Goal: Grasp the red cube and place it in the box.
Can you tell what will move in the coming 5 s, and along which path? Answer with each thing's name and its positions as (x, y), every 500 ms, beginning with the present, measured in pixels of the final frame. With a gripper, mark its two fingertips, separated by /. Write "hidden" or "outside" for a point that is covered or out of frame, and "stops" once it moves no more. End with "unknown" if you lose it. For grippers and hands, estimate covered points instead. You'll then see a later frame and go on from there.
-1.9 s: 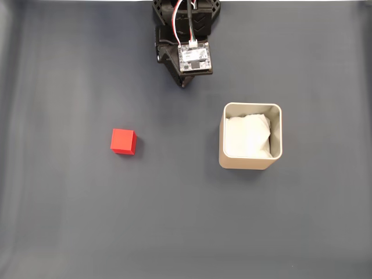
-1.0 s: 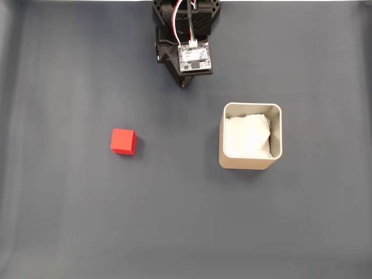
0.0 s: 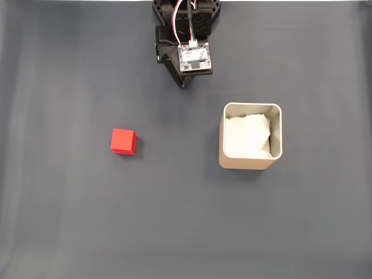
black robot gripper: (181, 87)/(184, 87) (181, 87)/(184, 87) (181, 93)/(184, 94) (180, 100)/(184, 101) (166, 101)/(171, 102) (139, 102)/(145, 104) (115, 105)/(138, 110) (107, 115)/(146, 118) (104, 126)/(153, 127) (103, 135)/(157, 136) (104, 142)/(158, 144)

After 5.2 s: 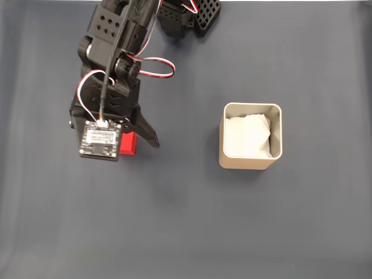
red cube: (124, 142) (124, 142) (124, 142) (123, 142) (123, 140) (135, 132) (165, 119) (198, 106) (232, 93) (244, 107) (248, 114)
black robot gripper: (105, 145)/(159, 147) (109, 145)/(162, 145) (111, 145)/(163, 145) (111, 145)/(152, 146) (112, 143)/(137, 146) (123, 134)/(149, 136) (152, 122)/(179, 120) (184, 111)/(212, 104) (217, 101)/(245, 87) (229, 115)/(256, 101) (234, 122)/(261, 107)

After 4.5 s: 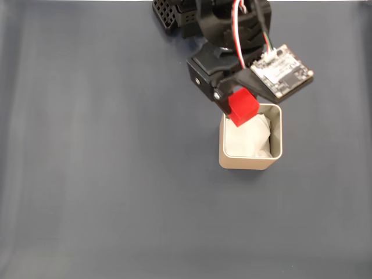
red cube: (244, 107) (248, 114) (253, 120) (255, 121) (256, 121) (241, 141) stops
black robot gripper: (229, 115)/(256, 101) (234, 122)/(261, 107) (239, 128)/(266, 113) (240, 129)/(267, 113) (241, 129)/(269, 113) (242, 134)/(278, 112) (239, 133)/(276, 112) (237, 133)/(271, 114) (210, 133)/(214, 131) (177, 116)/(183, 117) (170, 101)/(175, 102)

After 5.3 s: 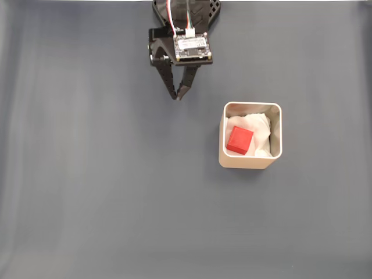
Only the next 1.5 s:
black robot gripper: (175, 99)/(180, 100) (179, 91)/(183, 92) (182, 85)/(185, 86) (179, 84)/(182, 85)

